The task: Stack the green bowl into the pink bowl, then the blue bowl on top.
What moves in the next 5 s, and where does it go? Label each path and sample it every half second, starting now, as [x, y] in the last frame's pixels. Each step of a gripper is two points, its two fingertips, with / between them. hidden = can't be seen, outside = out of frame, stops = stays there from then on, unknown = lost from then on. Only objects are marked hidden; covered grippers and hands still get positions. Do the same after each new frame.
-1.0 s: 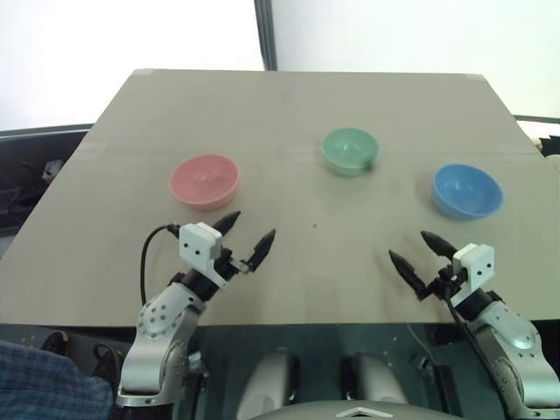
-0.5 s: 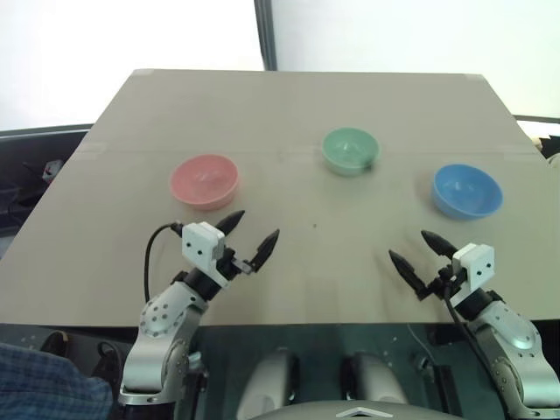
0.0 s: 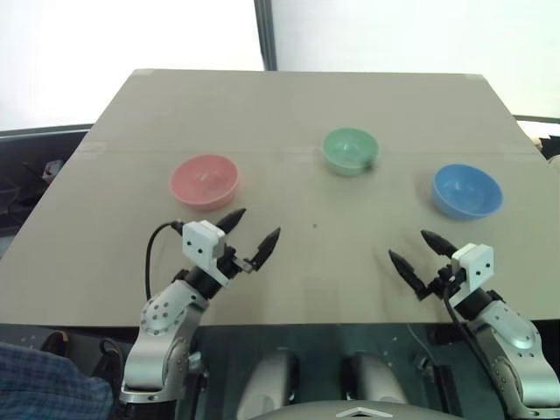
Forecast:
pink bowl: [205, 182] [205, 182] [205, 182] [204, 181] [196, 183] [250, 198] [304, 213] [311, 212] [309, 213] [307, 213] [303, 214]
green bowl: [350, 151] [350, 151] [350, 151] [350, 151] [350, 151] [350, 151] [350, 151] [348, 151] [345, 151] [343, 151] [338, 145]
blue bowl: [467, 191] [467, 191] [467, 191] [467, 191] [467, 191] [467, 191] [467, 191] [465, 190] [462, 188] [460, 187] [457, 185]
left gripper: [246, 208]/[281, 228] [233, 180]/[271, 198] [226, 179]/[259, 197] [218, 185]/[245, 203] [214, 193]/[226, 205] [265, 210]/[271, 225] [316, 227]/[316, 245] [285, 207]/[293, 234] [245, 190]/[266, 214] [216, 187]/[246, 211] [212, 193]/[243, 217]
right gripper: [388, 249]/[421, 230] [369, 246]/[395, 214] [364, 241]/[389, 206] [365, 236]/[391, 201] [366, 232]/[393, 197] [366, 232]/[393, 197] [366, 232]/[394, 197] [351, 213]/[375, 183] [334, 188]/[352, 164] [317, 177]/[331, 156] [319, 169]/[327, 157]

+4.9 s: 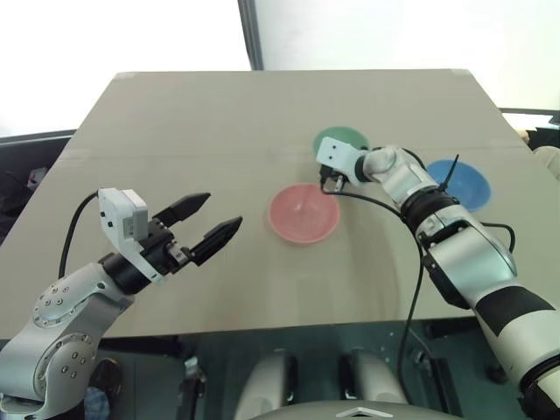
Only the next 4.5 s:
pink bowl: [304, 213] [299, 215] [304, 215] [309, 215] [313, 214] [313, 214] [313, 214] [313, 214] [314, 214] [318, 213]
green bowl: [341, 150] [326, 121] [322, 153] [317, 186] [312, 212] [313, 212] [315, 210] [315, 210] [316, 207] [321, 207]
blue bowl: [458, 186] [452, 184] [456, 186] [460, 188] [464, 190] [464, 190] [475, 192] [374, 147] [311, 213] [321, 206]
left gripper: [211, 193]/[242, 217] [214, 192]/[246, 216] [234, 190]/[262, 219] [254, 188]/[278, 222] [278, 184]/[297, 222] [288, 182]/[304, 222] [286, 188]/[303, 228] [249, 186]/[271, 220] [239, 193]/[262, 226] [235, 205]/[259, 235]
right gripper: [322, 172]/[329, 159] [308, 155]/[317, 146] [342, 167]/[353, 152] [376, 179]/[389, 159] [414, 198]/[431, 175] [434, 209]/[452, 190] [440, 211]/[452, 201] [351, 184]/[365, 171] [311, 231]/[314, 200] [371, 234]/[382, 207]

